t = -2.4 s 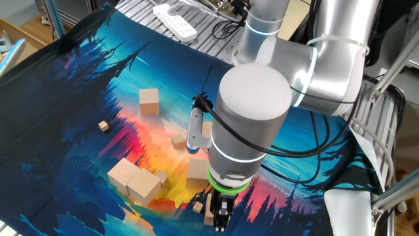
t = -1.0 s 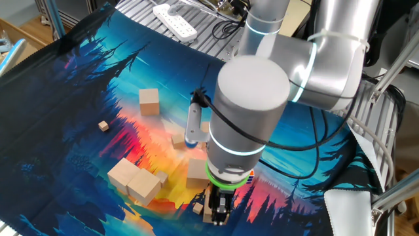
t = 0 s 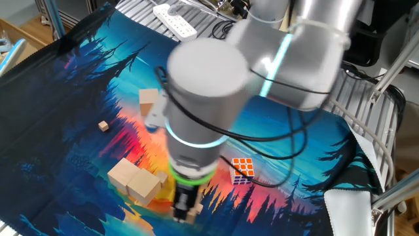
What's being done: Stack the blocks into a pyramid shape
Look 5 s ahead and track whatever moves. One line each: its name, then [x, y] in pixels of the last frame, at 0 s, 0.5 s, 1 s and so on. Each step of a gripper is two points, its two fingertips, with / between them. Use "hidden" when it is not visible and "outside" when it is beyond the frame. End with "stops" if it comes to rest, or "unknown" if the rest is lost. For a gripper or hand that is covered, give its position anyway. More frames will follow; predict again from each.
large wooden cube: [185, 208] [181, 206] [178, 205] [178, 208] [178, 210] [178, 209] [174, 208] [169, 206] [165, 204] [163, 203] [162, 202]
gripper: [181, 213]/[188, 191] [175, 209]/[185, 189] [172, 212]/[182, 192] [172, 215]/[182, 195] [172, 217]/[182, 196] [173, 215]/[183, 195] [161, 220]/[173, 200] [154, 214]/[167, 194] [158, 211]/[170, 191] stops

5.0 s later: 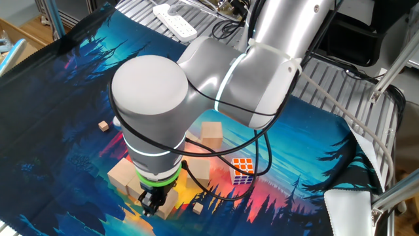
gripper: [156, 208]/[168, 189] [155, 206]/[168, 187] [155, 205]/[168, 187] [155, 206]/[168, 188] [155, 206]/[168, 188] [156, 209]/[174, 183] [169, 201]/[184, 174] [176, 198]/[188, 170] [182, 194]/[192, 167] [186, 196]/[192, 168] [189, 196]/[191, 167]

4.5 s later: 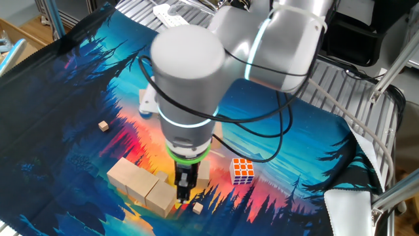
gripper: [186, 196]/[192, 168] [189, 195]/[191, 167] [191, 193]/[189, 170] [196, 191]/[192, 165] [203, 184]/[202, 150] [199, 183]/[199, 156] [198, 185]/[198, 158] [198, 185]/[198, 157] [198, 184]/[198, 157] [199, 184]/[198, 157] [198, 179]/[199, 154]

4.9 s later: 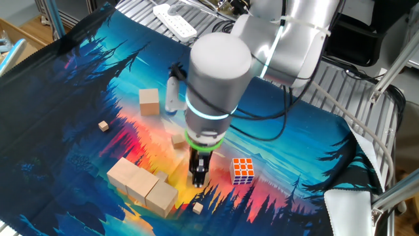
large wooden cube: [198, 172] [198, 172] [198, 172] [198, 172] [194, 174] [193, 165] [180, 167] [167, 169] [156, 173] [155, 180] [154, 184]
gripper: [198, 181]/[198, 156] [197, 182]/[198, 157] [196, 182]/[197, 158] [196, 181]/[196, 162] [188, 182]/[192, 163] [185, 170]/[190, 150] [167, 175]/[175, 155] [154, 175]/[166, 156] [142, 180]/[154, 161] [145, 184]/[158, 166] [144, 190]/[156, 171]

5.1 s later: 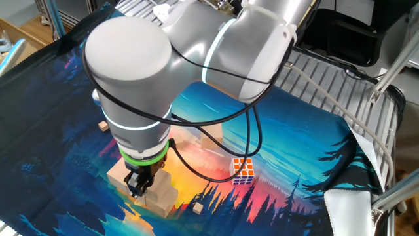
gripper: [143, 190]/[156, 171] [142, 191]/[155, 172] [140, 191]/[154, 173] [141, 191]/[154, 172] [141, 191]/[154, 173] [140, 191]/[155, 172] [139, 193]/[157, 169] [137, 191]/[159, 157] [144, 176]/[159, 148] [144, 167]/[156, 138] [151, 156]/[154, 134]

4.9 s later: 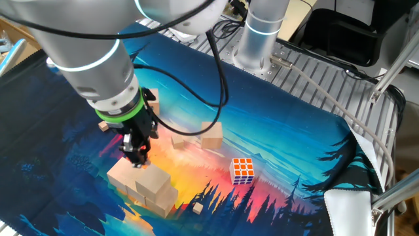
gripper: [146, 163]/[155, 136] [154, 152]/[154, 130] [157, 149]/[153, 129] [158, 148]/[153, 128] [157, 149]/[153, 129] [157, 148]/[153, 129] [157, 148]/[153, 129] [150, 141]/[147, 113] [141, 124]/[139, 99] [138, 114]/[135, 90] [140, 100]/[136, 78]

